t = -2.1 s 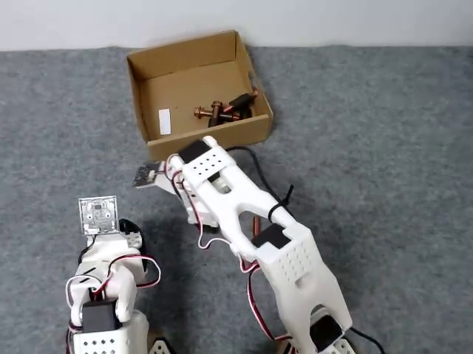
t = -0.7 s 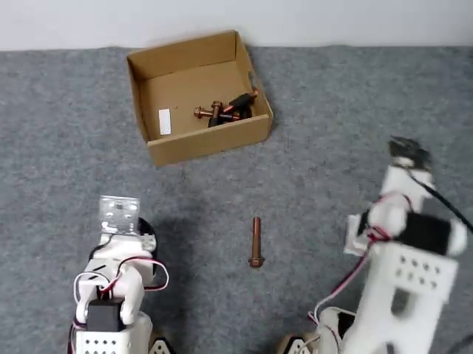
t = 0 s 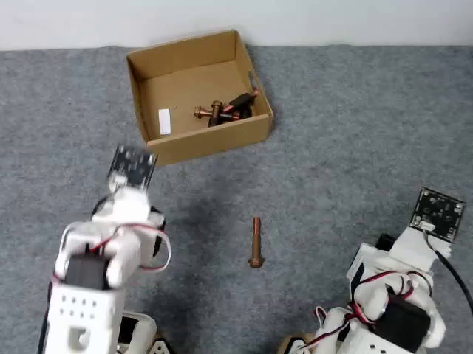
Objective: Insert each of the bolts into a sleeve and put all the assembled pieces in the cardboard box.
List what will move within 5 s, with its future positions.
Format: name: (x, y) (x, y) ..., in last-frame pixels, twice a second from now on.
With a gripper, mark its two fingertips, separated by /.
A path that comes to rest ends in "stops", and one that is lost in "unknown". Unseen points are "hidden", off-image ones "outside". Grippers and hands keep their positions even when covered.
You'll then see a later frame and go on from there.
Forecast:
copper bolt: (256, 243) (256, 243) (256, 243) (256, 243) hidden hidden (223, 191) (219, 203) (210, 220) stops
left gripper: (153, 209)/(117, 198) (227, 223)/(197, 212) (266, 250)/(235, 237) (265, 267)/(245, 252) (255, 252)/(241, 244) (233, 224)/(226, 218) (206, 198)/(206, 187) (205, 197)/(202, 185) (211, 188)/(195, 175) (205, 198)/(195, 199) (220, 209)/(192, 221)

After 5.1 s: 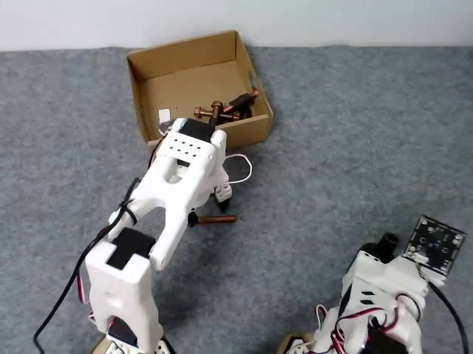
copper bolt: (210, 220) (209, 217) (209, 214) (209, 212) (208, 218) (207, 231) (209, 230) (210, 229) (209, 224) (212, 206) (216, 185)
left gripper: (224, 210)/(192, 224) (218, 208)/(187, 222) (216, 206)/(185, 220) (212, 198)/(181, 213) (205, 195)/(175, 212) (213, 216)/(182, 229) (219, 213)/(187, 226) (225, 210)/(191, 223) (219, 231)/(187, 239) (218, 213)/(192, 220) (218, 184)/(200, 191)

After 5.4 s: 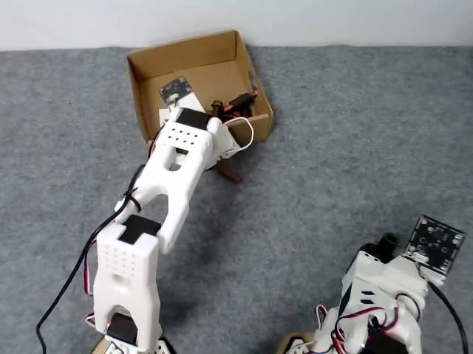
copper bolt: (220, 168) (212, 174) (205, 180) (220, 161) (222, 157) (205, 179) (188, 200) (195, 212) (207, 223) (214, 237) (223, 250)
black sleeve: (387, 245) (387, 245) (387, 245) (381, 243) (359, 242) (312, 243) (266, 243) (243, 248) (228, 253) (229, 256) (230, 258)
left gripper: (217, 161)/(206, 168) (212, 166)/(201, 173) (206, 171)/(197, 178) (223, 148)/(212, 152) (225, 144)/(214, 144) (207, 165)/(193, 165) (188, 187)/(173, 186) (194, 197)/(178, 197) (205, 207)/(188, 207) (215, 230)/(200, 227) (224, 249)/(202, 241)
right gripper: (375, 246)/(392, 253) (375, 246)/(392, 253) (375, 246)/(392, 253) (368, 245)/(387, 251) (346, 245)/(365, 249) (301, 249)/(320, 248) (257, 252)/(274, 247) (235, 257)/(251, 247) (223, 261)/(237, 249) (223, 263)/(237, 250) (224, 265)/(238, 250)

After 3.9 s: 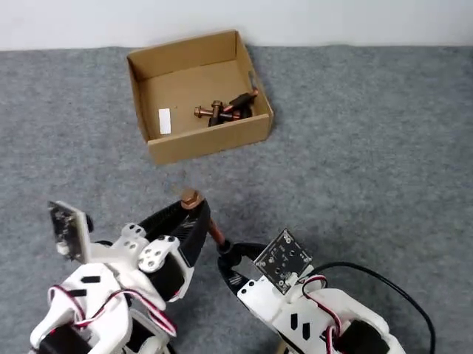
copper bolt: (205, 220) (213, 234) (220, 249) (241, 246) (281, 212) (271, 162) (242, 93) (213, 90) (189, 113) stops
black sleeve: (228, 252) (229, 255) (229, 258) (242, 253) (280, 218) (271, 168) (242, 97) hidden hidden hidden hidden
left gripper: (203, 202)/(186, 203) (213, 225)/(197, 223) (223, 249)/(208, 243) (209, 244)/(173, 231) (143, 218)/(135, 216) (142, 221)/(137, 218) (144, 226)/(139, 223) (138, 226)/(132, 223) stops
right gripper: (222, 260)/(237, 249) (223, 263)/(237, 250) (224, 265)/(237, 251) (235, 257)/(252, 243) (270, 217)/(290, 214) (259, 170)/(281, 167) (231, 101)/(250, 98) (207, 98)/(223, 94) (187, 123)/(201, 117) (184, 123)/(201, 114) (196, 107)/(214, 98)

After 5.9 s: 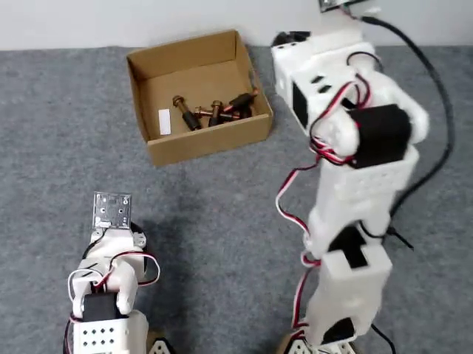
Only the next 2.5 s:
right gripper: (279, 40)/(294, 35) (323, 105)/(336, 104) (367, 171)/(378, 172) (345, 214)/(353, 214) (329, 230)/(337, 230) (321, 238)/(330, 237)

